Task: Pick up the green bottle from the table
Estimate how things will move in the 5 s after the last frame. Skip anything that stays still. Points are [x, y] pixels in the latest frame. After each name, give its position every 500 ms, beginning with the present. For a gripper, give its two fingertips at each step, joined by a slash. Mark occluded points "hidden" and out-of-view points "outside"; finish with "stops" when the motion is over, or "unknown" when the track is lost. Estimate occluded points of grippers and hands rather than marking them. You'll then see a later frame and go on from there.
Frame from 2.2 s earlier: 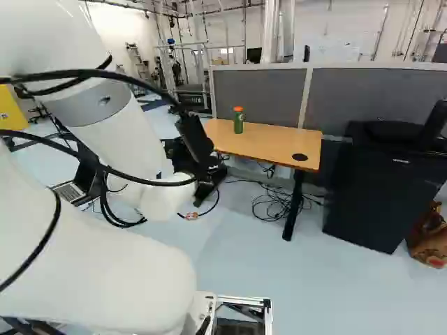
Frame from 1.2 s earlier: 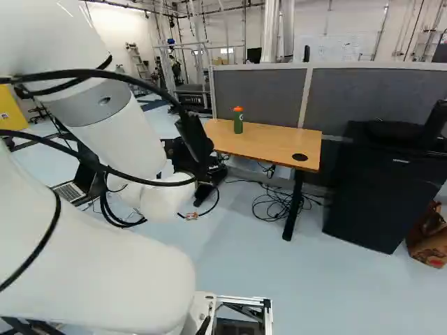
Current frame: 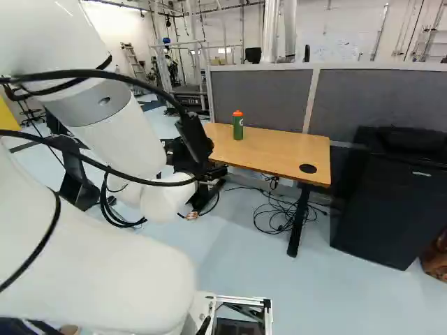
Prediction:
green bottle with orange cap: [238, 126] [238, 131] [234, 136] [229, 142] [226, 145] stops
black two-finger gripper: [188, 159]/[225, 167] [188, 159]/[225, 167] [188, 159]/[225, 167] [188, 159]/[225, 167] [190, 158]/[225, 166] [196, 155]/[227, 162] [201, 153]/[228, 159] [205, 152]/[230, 158] [210, 151]/[233, 156] [217, 149]/[238, 154] [220, 150]/[240, 154]

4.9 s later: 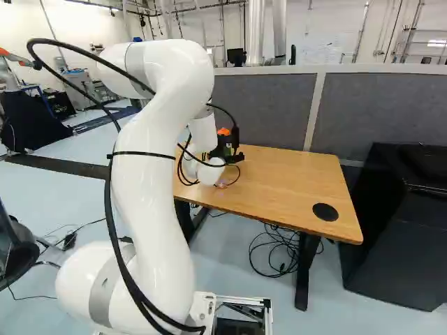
green bottle with orange cap: [224, 146] [226, 146] [226, 145] [224, 143] [221, 142] [219, 142] [216, 144] [211, 147] [206, 152] [203, 157] [202, 158]
black two-finger gripper: [221, 150]/[241, 154] [220, 149]/[235, 153] [219, 149]/[233, 152] [216, 147]/[232, 151] [213, 147]/[231, 150] [210, 147]/[229, 151] [206, 148]/[227, 152] [200, 151]/[223, 155] [193, 156]/[218, 161] [189, 160]/[215, 165] [188, 161]/[214, 166]

